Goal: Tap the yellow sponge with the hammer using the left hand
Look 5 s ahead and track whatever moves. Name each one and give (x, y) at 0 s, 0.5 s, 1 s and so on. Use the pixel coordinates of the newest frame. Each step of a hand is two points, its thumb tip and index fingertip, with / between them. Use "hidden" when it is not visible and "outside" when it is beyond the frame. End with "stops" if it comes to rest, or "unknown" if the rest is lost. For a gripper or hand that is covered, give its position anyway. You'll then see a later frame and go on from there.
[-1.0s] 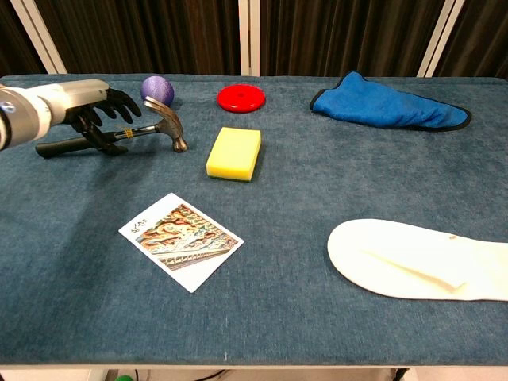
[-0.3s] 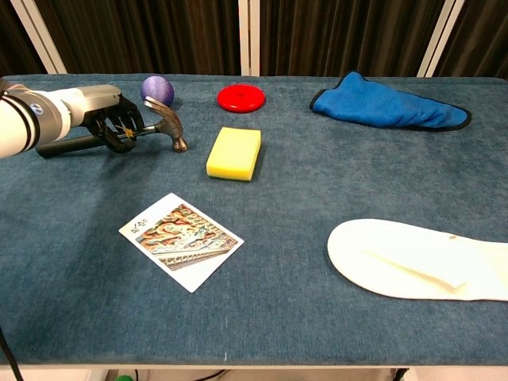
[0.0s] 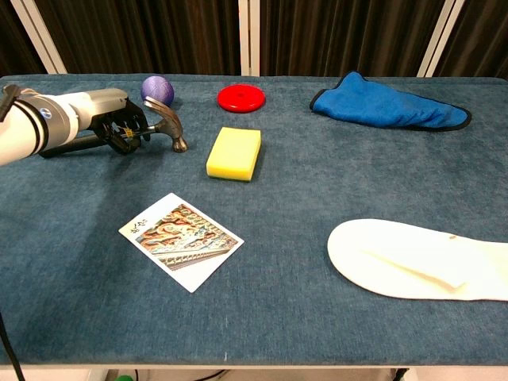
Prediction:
claw hammer with black handle: (118, 136) (118, 136) (118, 136) (118, 135) (116, 130) (110, 102) (171, 102) (168, 106) (162, 104) (146, 121) (106, 121)
left robot hand: (135, 147)/(148, 139) (138, 147)/(151, 144) (140, 147)/(150, 146) (140, 144)/(149, 146) (139, 138)/(149, 140) (137, 117)/(153, 113) (200, 116)/(214, 121) (197, 118)/(210, 124) (191, 118)/(204, 124) (174, 135)/(187, 140) (133, 125)/(150, 114)

